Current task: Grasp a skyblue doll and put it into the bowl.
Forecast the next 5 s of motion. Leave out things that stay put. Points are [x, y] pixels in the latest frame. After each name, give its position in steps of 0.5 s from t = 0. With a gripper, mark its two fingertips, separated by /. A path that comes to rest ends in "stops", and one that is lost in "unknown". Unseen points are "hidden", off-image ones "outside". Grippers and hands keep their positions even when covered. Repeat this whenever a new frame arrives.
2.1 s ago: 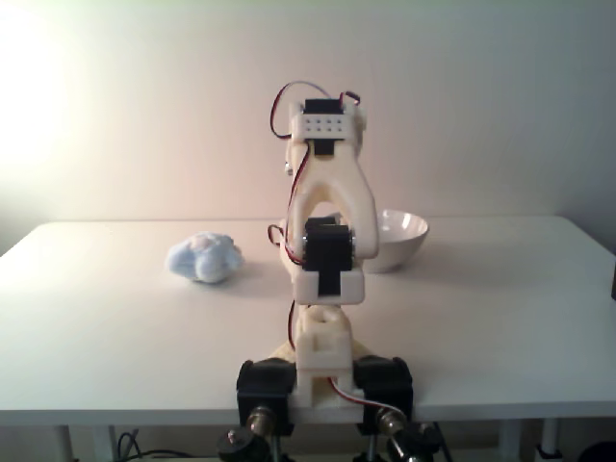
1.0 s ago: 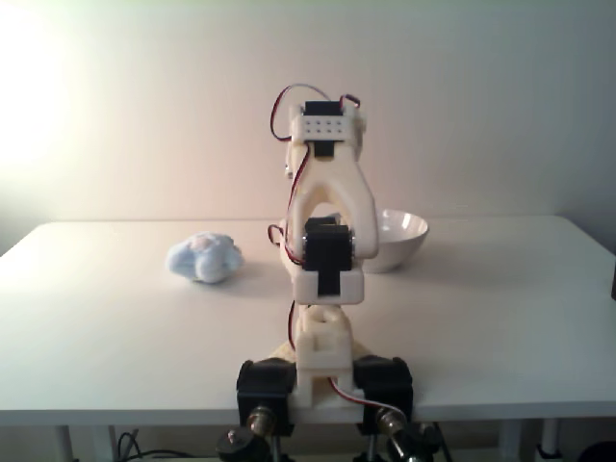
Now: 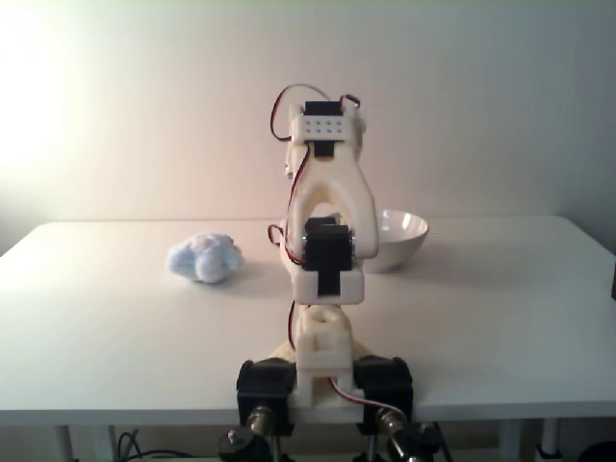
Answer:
white robot gripper: [306, 234]/[323, 234] [306, 234]/[323, 234] [306, 225]/[323, 224] [305, 203]/[323, 200] [304, 181]/[323, 175] [301, 130]/[321, 120] [293, 110]/[313, 109] [263, 109]/[281, 109] [220, 126]/[237, 126] [211, 161]/[228, 160] [202, 196]/[219, 194]

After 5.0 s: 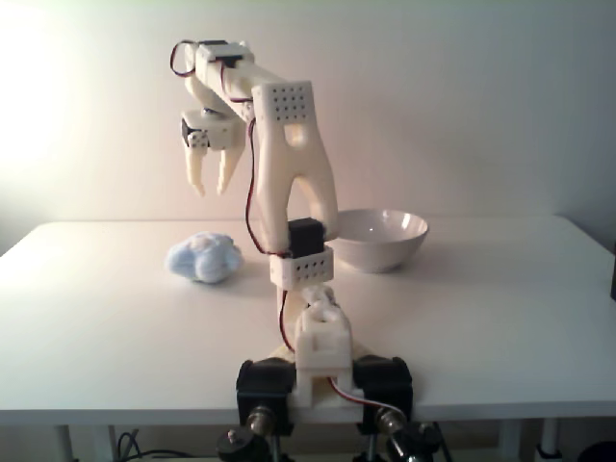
sky-blue plush doll: [205, 257] [205, 257] [205, 257] [205, 257] [204, 258] [201, 259] [202, 258] [200, 259] [200, 259] [205, 251] [212, 240]
white robot gripper: [202, 196]/[219, 194] [164, 199]/[223, 202] [182, 215]/[251, 216] [189, 228]/[256, 227] [185, 246]/[252, 245] [174, 258]/[240, 260] [166, 265]/[234, 265] [163, 271]/[230, 272] [166, 272]/[226, 273] [178, 264]/[223, 265] [195, 254]/[220, 253]

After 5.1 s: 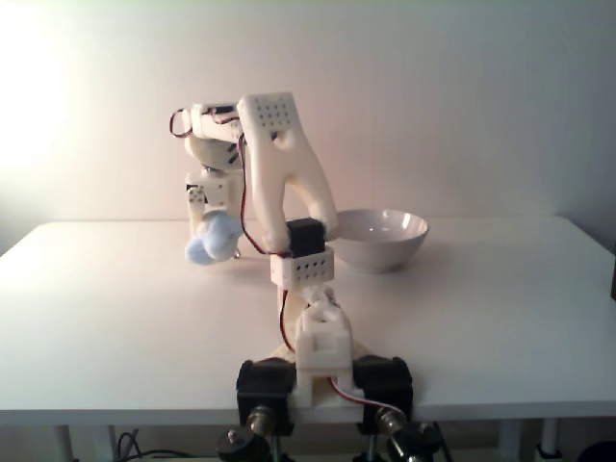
sky-blue plush doll: [214, 238] [219, 155] [272, 143] [325, 131] [370, 132] [383, 152] [376, 161] [369, 161] [383, 233] stops
white robot gripper: [198, 252]/[219, 251] [204, 167]/[226, 165] [260, 154]/[282, 153] [316, 141]/[338, 141] [362, 144]/[382, 144] [374, 164]/[395, 165] [365, 173]/[392, 175] [352, 172]/[392, 174] [339, 169]/[393, 174] [333, 138]/[385, 142] [326, 106]/[376, 111]

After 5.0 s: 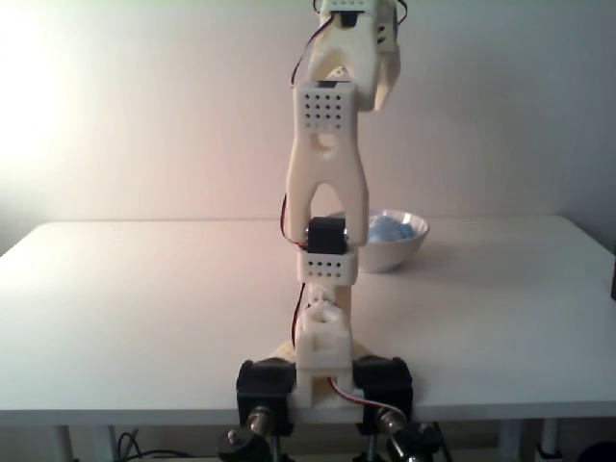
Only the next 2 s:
white robot gripper: [326, 106]/[376, 111] [305, 37]/[348, 46] outside outside [302, 179]/[329, 171]

